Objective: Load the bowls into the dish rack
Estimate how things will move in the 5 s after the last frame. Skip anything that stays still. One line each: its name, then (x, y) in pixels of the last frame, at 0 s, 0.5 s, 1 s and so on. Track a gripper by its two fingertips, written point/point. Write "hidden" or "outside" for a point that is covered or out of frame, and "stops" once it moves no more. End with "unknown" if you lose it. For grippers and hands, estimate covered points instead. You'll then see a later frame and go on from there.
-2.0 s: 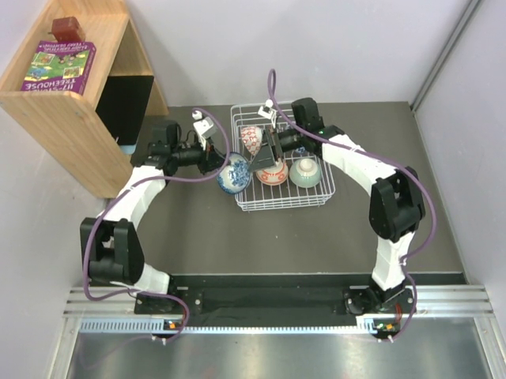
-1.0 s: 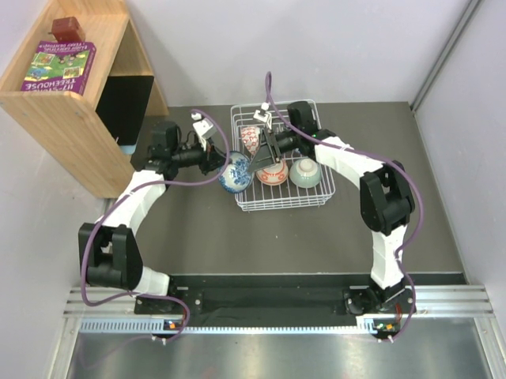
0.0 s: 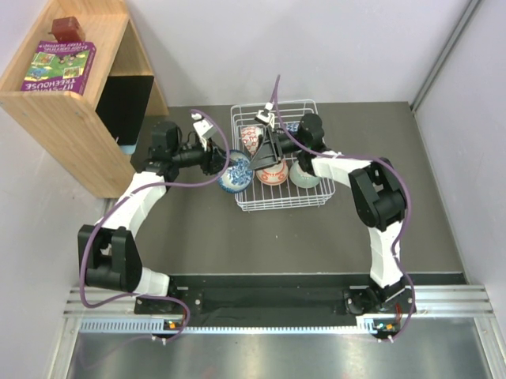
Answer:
blue and white floral bowl: (236, 171) (237, 170) (245, 157) (268, 143) (285, 152) (295, 165) (295, 178) (294, 184) stops
robot's left gripper: (231, 156)/(235, 162) (227, 148)/(238, 163) (217, 140)/(232, 154) (204, 145)/(221, 157) (194, 154)/(212, 165) (192, 160)/(211, 171) stops
robot's right gripper: (247, 168)/(244, 171) (245, 169)/(245, 171) (255, 156)/(257, 157) (270, 146)/(280, 143) (282, 157)/(294, 143) (291, 170)/(299, 152) (289, 184)/(294, 165) (284, 196)/(288, 178) (283, 196)/(286, 178) (282, 197)/(285, 175) (280, 199)/(283, 173)

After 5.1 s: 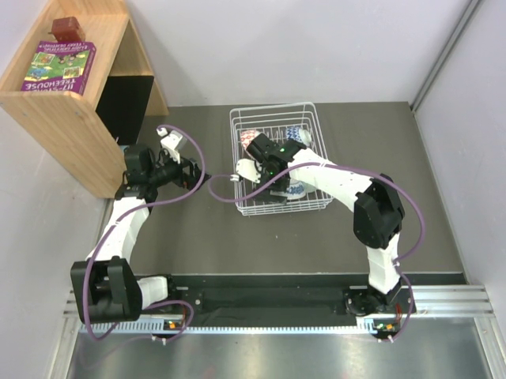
blue and white floral bowl: (291, 187) (290, 191) (292, 196) (295, 201) stops
orange and white bowl: hidden hidden hidden (270, 182) (270, 182) (270, 182) (270, 182) (267, 186) (261, 193) (259, 196) (259, 196)
robot's right gripper: (280, 201)/(282, 174) (278, 208)/(279, 182) (277, 213)/(278, 189) (272, 212)/(274, 188) (276, 203)/(279, 179) (291, 183)/(299, 159) (284, 166)/(295, 145) (275, 172)/(285, 151) (267, 174)/(277, 152) (274, 182)/(281, 158) (270, 199)/(274, 174)

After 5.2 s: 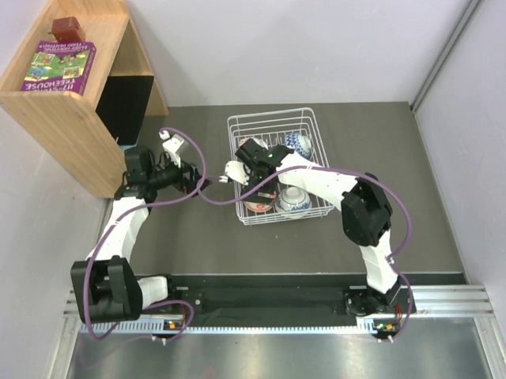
blue and white floral bowl: (293, 202) (293, 202) (293, 202) (293, 202) (293, 202) (291, 202) (286, 204) stops
orange and white bowl: (259, 197) (256, 186) stops
robot's left gripper: (194, 168)/(211, 180) (191, 169)/(209, 181) (192, 170)/(210, 182) (193, 170)/(210, 183) (193, 171)/(210, 183) (193, 171)/(210, 183) (193, 171)/(210, 184) (192, 173)/(210, 184) (209, 165)/(228, 175) (209, 159)/(228, 167) (210, 150)/(230, 158)
robot's right gripper: (267, 202)/(270, 178) (262, 190)/(266, 167) (266, 187)/(271, 161) (301, 185)/(308, 160) (303, 188)/(309, 164) (303, 198)/(307, 174) (295, 195)/(298, 171) (289, 175)/(297, 149) (333, 127)/(354, 108) (345, 159)/(364, 142) (339, 164)/(358, 149)

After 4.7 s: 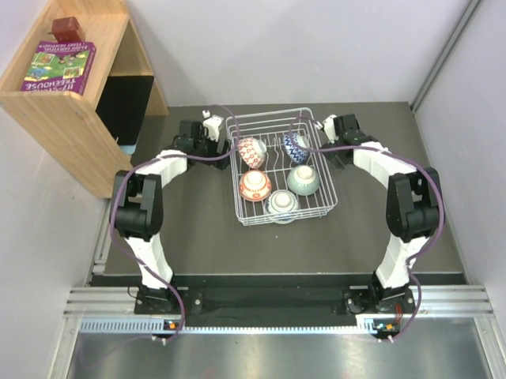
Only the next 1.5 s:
robot's left gripper: (210, 154)/(230, 162) (210, 148)/(230, 156) (216, 140)/(236, 148) (192, 152)/(214, 158)

